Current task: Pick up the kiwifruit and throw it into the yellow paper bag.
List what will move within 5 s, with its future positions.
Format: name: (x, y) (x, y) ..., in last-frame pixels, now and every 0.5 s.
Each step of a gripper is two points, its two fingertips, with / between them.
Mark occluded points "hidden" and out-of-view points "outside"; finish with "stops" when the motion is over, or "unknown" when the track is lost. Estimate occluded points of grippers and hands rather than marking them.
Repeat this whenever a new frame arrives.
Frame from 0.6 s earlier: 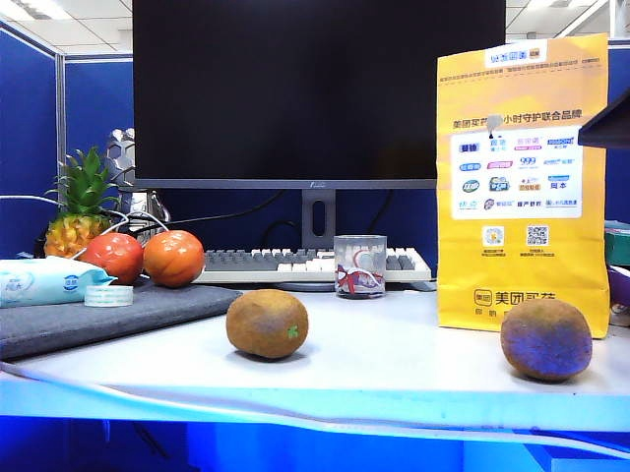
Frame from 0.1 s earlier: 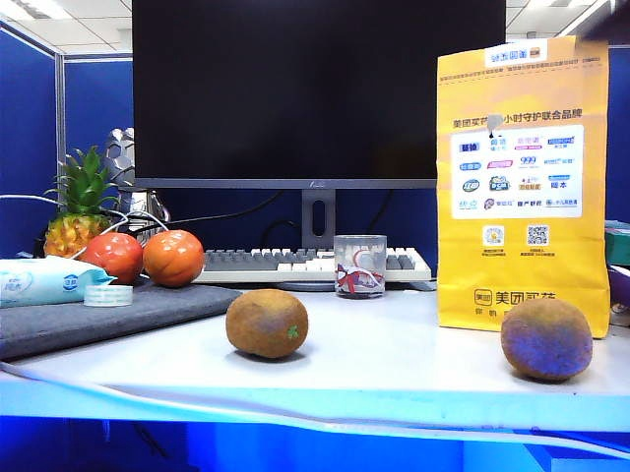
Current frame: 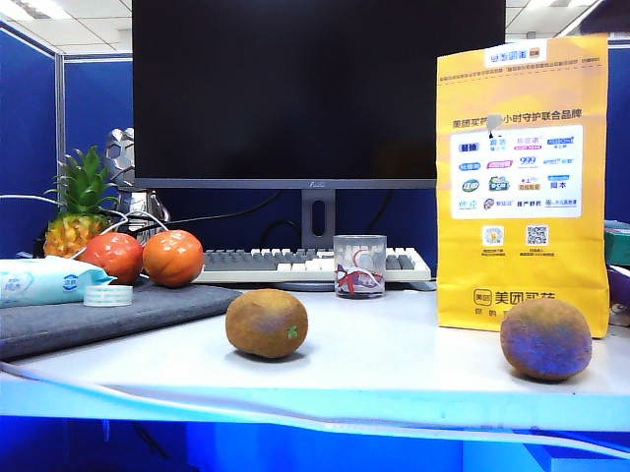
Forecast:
brown kiwifruit: (546, 340) (546, 340) (546, 340) (551, 322) (465, 193) (412, 26) (497, 0) hidden hidden hidden hidden
robot's left gripper: outside (11, 67)/(78, 18) (76, 108)/(136, 57) (81, 105)/(140, 52) (93, 89)/(150, 37) (106, 67)/(162, 15) (106, 67)/(162, 15) (109, 64)/(163, 10) outside outside outside
robot's right gripper: (607, 17)/outside (584, 105)/outside (533, 234)/(618, 234) (517, 337)/(585, 334) (432, 214)/(475, 225) outside (506, 13)/(544, 0) (485, 21)/(545, 5) outside outside (589, 61)/outside

